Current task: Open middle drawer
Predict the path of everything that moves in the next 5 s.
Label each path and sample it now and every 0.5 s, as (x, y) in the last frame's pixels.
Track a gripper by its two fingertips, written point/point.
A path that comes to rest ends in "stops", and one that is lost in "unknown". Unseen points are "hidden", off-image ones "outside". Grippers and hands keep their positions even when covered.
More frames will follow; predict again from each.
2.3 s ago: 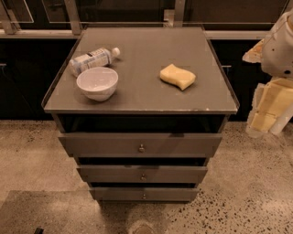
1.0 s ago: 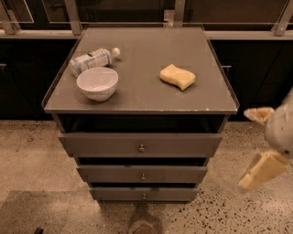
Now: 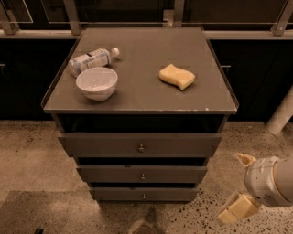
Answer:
robot gripper: (235, 155)/(219, 221) (225, 164)/(207, 218) (215, 174)/(196, 215) (204, 183)/(189, 209) (195, 188)/(190, 198) (190, 184)/(190, 187) (191, 176)/(190, 178) (193, 170)/(192, 172) (194, 165)/(192, 167) (193, 161)/(191, 163) (192, 157)/(190, 159)

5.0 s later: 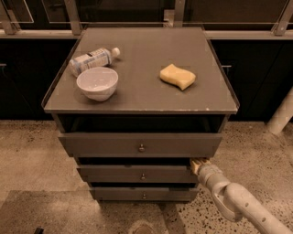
grey drawer with metal knob: (142, 170) (142, 170) (142, 170) (142, 170) (142, 170) (142, 170) (141, 173) (141, 178) (141, 183) (141, 188) (141, 189)
robot gripper: (192, 157)/(190, 159) (191, 157)/(189, 158) (190, 156)/(187, 158) (189, 156)/(186, 158) (188, 156)/(186, 158) (177, 158)/(175, 160) (168, 161)/(166, 164) (163, 169)/(162, 171) (163, 182)/(162, 185) (164, 197)/(163, 200) (166, 202)/(165, 205)

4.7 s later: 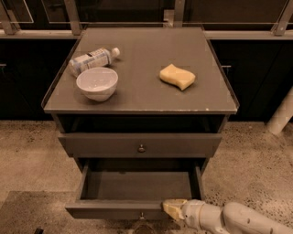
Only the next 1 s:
robot gripper: (164, 202)/(163, 204) (165, 200)/(164, 203) (163, 193)/(162, 196)

